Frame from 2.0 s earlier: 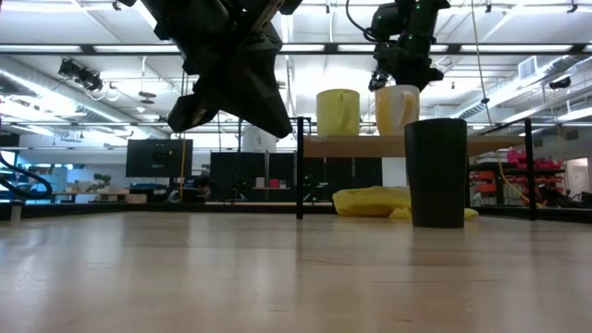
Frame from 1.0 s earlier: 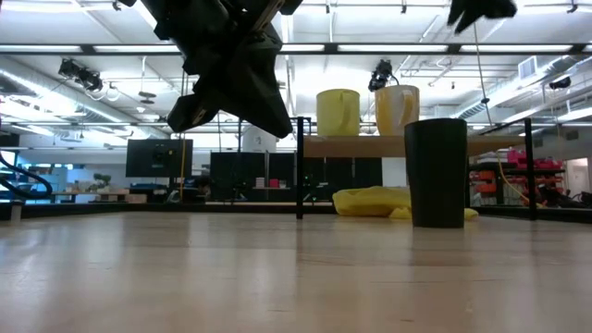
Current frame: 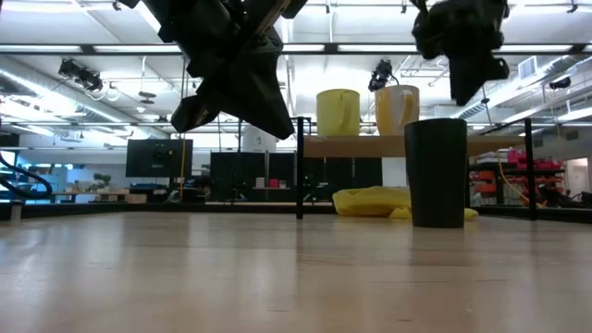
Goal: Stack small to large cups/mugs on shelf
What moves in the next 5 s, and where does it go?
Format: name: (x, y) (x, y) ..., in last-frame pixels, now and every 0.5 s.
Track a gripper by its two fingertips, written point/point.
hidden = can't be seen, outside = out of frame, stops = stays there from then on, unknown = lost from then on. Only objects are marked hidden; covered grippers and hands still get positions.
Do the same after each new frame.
tall dark green cup: (437, 173) (437, 173) (437, 173) (437, 173) (439, 157) (445, 117) (452, 76) (450, 64) (462, 76) (468, 101) (462, 103)
robot's right gripper: (456, 95)/(461, 102) (442, 121)/(447, 126) (440, 128)/(445, 132) (439, 140)/(444, 142) (447, 141)/(448, 142) (484, 125)/(484, 125) (483, 57)/(483, 57) (463, 47)/(463, 47) (476, 55)/(476, 55) (480, 77)/(480, 77) (476, 78)/(476, 78)

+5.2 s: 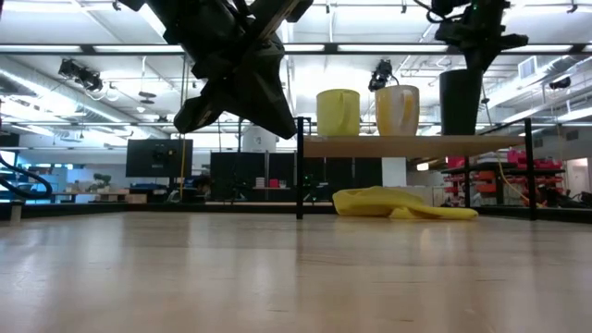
robot's left gripper: (291, 136)/(294, 134) (291, 136)/(294, 133) (291, 136)/(294, 133) (291, 136)/(293, 134) (290, 137)/(294, 133) (292, 136)/(295, 133) (293, 136)/(295, 133) (313, 114)/(316, 110) outside outside outside
robot's right gripper: (474, 82)/(474, 82) (473, 86)/(474, 86) (473, 85)/(475, 85) (466, 84)/(475, 85) (472, 59)/(481, 61) outside outside outside outside outside outside

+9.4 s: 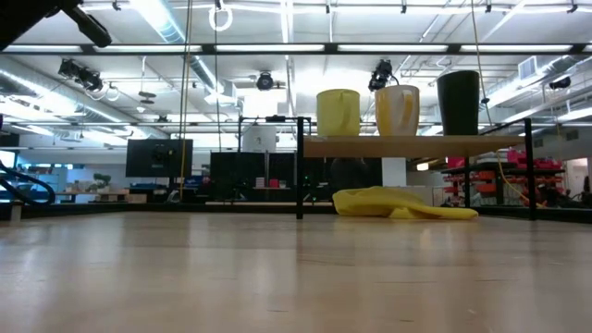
robot's left gripper: outside outside outside (143, 60)/(140, 56) (142, 70)/(140, 68) (140, 70)/(138, 67) (124, 81)/(122, 79) (119, 82)/(117, 80) stops
robot's right gripper: outside outside outside (467, 50)/(459, 62) (465, 75)/(458, 84) (489, 53)/(476, 65) (538, 34)/(516, 50) (532, 37)/(511, 52) stops

